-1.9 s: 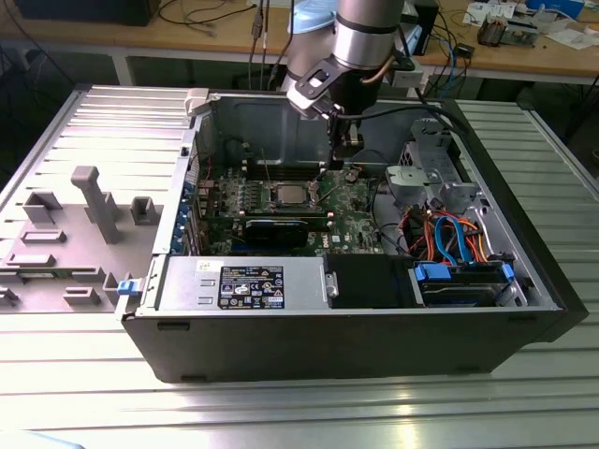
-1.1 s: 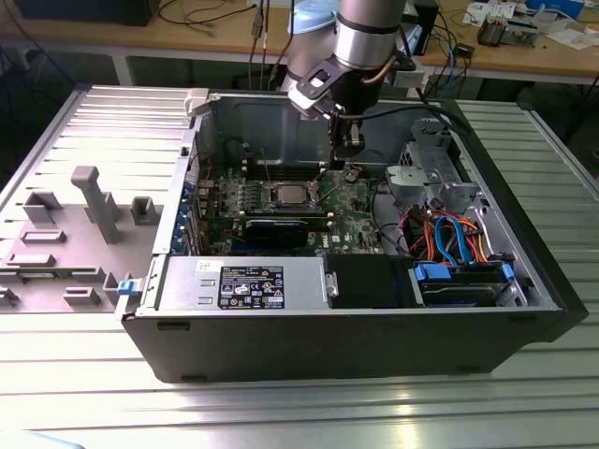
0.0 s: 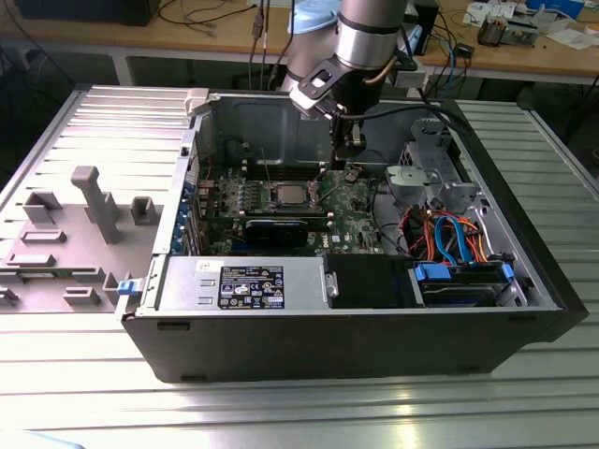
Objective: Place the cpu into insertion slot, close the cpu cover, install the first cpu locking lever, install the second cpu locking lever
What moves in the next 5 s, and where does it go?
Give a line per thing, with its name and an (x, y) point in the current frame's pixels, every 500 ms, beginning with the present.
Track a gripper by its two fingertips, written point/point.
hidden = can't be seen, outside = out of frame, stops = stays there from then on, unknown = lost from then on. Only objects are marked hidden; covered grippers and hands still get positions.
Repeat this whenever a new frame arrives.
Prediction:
gripper: (336, 168)/(336, 168) (337, 168)/(337, 168) (338, 168)/(338, 168) (339, 168)/(339, 168) (339, 168)/(339, 168) (340, 169)/(340, 168) (341, 169)/(341, 168) (342, 169)/(342, 168) (343, 169)/(343, 168) (348, 169)/(348, 169) (350, 172)/(350, 172)

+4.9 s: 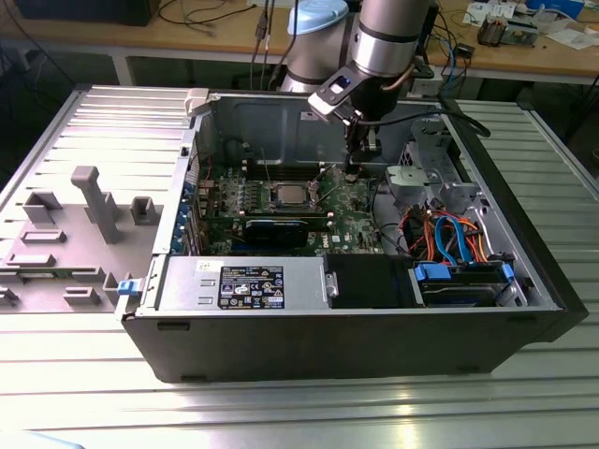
gripper: (350, 171)/(350, 171) (351, 172)/(351, 172) (351, 174)/(351, 173) (350, 176)/(350, 176) (349, 177)/(349, 177) (349, 177)/(349, 177) (341, 177)/(341, 177) stops

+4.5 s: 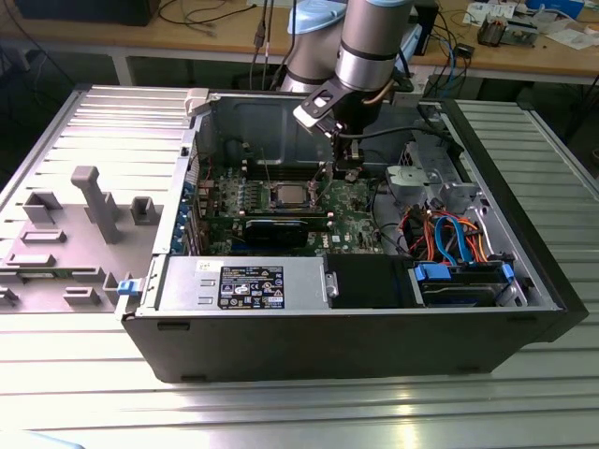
gripper: (337, 177)/(337, 177) (336, 177)/(336, 177) (336, 177)/(336, 177) (335, 177)/(335, 177) (333, 178)/(333, 177) (332, 178)/(332, 177) (331, 178)/(331, 177) (330, 178)/(330, 177) (328, 178)/(328, 177) (326, 178)/(326, 177) (323, 177)/(323, 177)

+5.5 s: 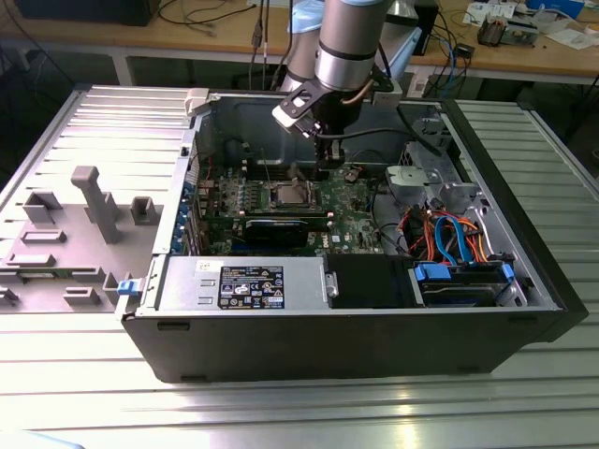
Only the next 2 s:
metal cpu socket cover: (299, 182) (292, 192) stops
gripper: (321, 178)/(321, 177) (320, 178)/(320, 177) (311, 178)/(311, 178) (308, 183)/(308, 183) (295, 185)/(295, 184)

